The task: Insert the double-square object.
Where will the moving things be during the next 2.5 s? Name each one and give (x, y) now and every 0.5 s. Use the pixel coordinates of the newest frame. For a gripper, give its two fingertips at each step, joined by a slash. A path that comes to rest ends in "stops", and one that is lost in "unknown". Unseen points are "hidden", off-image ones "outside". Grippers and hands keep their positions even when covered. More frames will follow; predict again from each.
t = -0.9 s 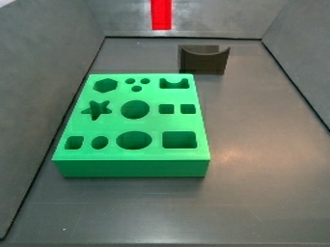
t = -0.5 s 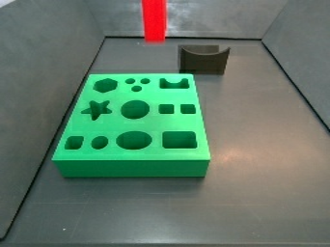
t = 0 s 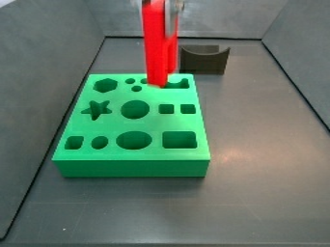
red double-square peg: (160, 42) (167, 65) (171, 75) (174, 85) (178, 83) (180, 83)
robot gripper: (170, 35)/(151, 29) (172, 62)/(157, 52) (171, 73)/(162, 63) (170, 85)/(167, 73) (171, 83)/(169, 71) (172, 82)/(171, 71)

